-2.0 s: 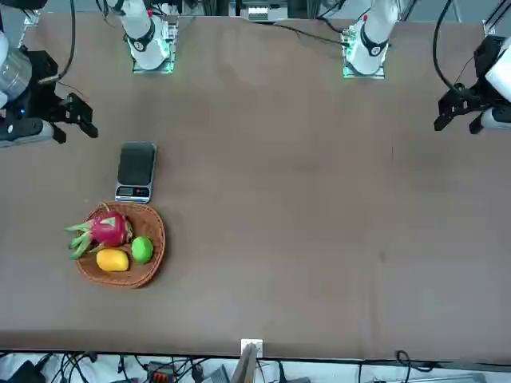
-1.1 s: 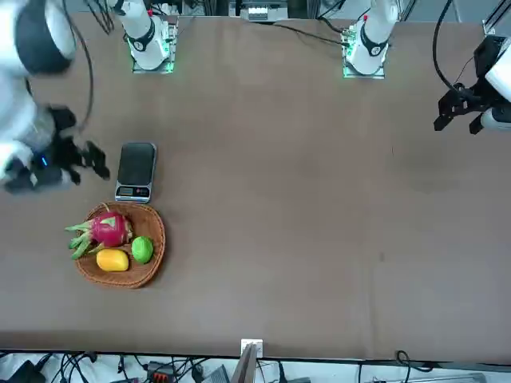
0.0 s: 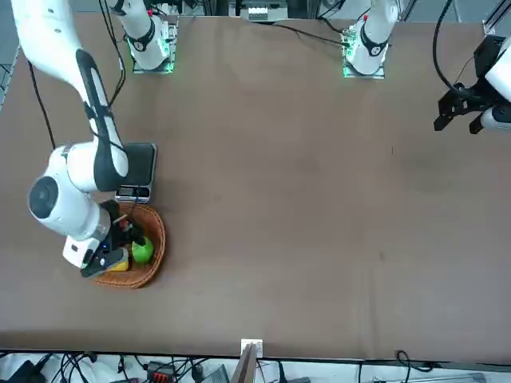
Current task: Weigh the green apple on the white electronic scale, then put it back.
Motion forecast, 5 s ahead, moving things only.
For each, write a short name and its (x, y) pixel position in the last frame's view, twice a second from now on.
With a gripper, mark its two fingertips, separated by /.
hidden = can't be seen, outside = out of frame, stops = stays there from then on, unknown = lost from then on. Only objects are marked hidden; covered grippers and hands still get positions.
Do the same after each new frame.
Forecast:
green apple: (142, 250) (142, 250) (142, 250) (143, 251) (143, 250) (138, 240) (129, 219) (123, 197) (125, 167) (130, 161) (133, 161)
left gripper: (126, 251)/(145, 243) (136, 255)/(152, 245) (137, 256)/(153, 246) (139, 257)/(153, 245) (139, 257)/(152, 245) (134, 246)/(147, 234) (124, 226)/(139, 213) (117, 204)/(133, 190) (118, 172)/(134, 161) (124, 167)/(139, 157) (127, 167)/(142, 157)

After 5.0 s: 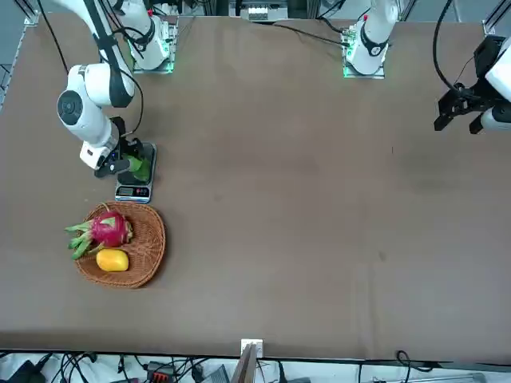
left gripper: (127, 167)/(142, 157) (128, 168)/(143, 157) (126, 168)/(145, 155) (111, 164)/(133, 154) (96, 161)/(121, 154) (78, 153)/(107, 148) (65, 140)/(96, 134) (51, 124)/(85, 119) (44, 116)/(78, 110) (48, 118)/(81, 112) (75, 140)/(104, 135)

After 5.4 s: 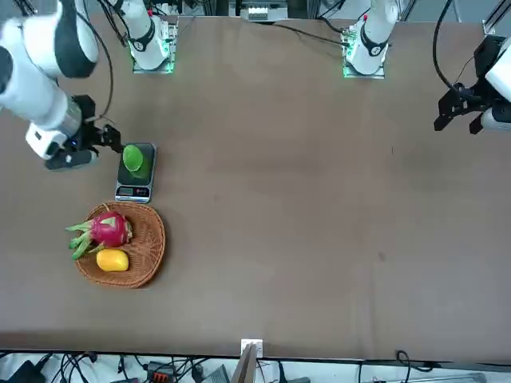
green apple: (133, 157) (133, 157) (133, 157) (133, 157) (133, 157) (133, 159) (133, 160) (131, 165) (123, 173) (121, 192) (132, 218)
left gripper: (96, 157)/(121, 152) (110, 160)/(132, 152) (121, 164)/(140, 153) (124, 165)/(142, 153) (125, 165)/(143, 153) (127, 166)/(143, 154) (128, 167)/(142, 156) (125, 171)/(139, 160) (116, 180)/(132, 168) (114, 199)/(131, 187) (124, 225)/(141, 212)

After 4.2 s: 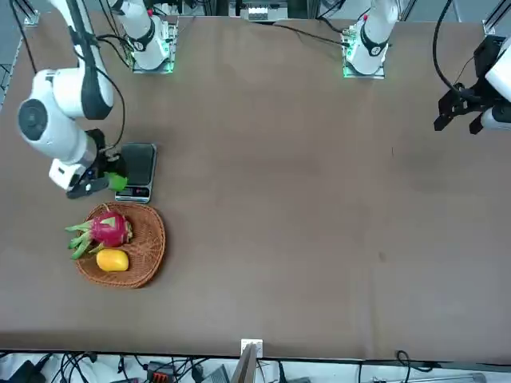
green apple: (116, 180) (126, 205) (137, 231) (143, 243) stops
left gripper: (109, 186)/(126, 175) (119, 212)/(136, 200) (130, 238)/(147, 225) (136, 251)/(152, 237) (138, 251)/(153, 237) (118, 242)/(138, 230) (98, 232)/(123, 223) (77, 223)/(108, 215) (58, 168)/(92, 164) (49, 129)/(84, 126) (48, 111)/(83, 109)

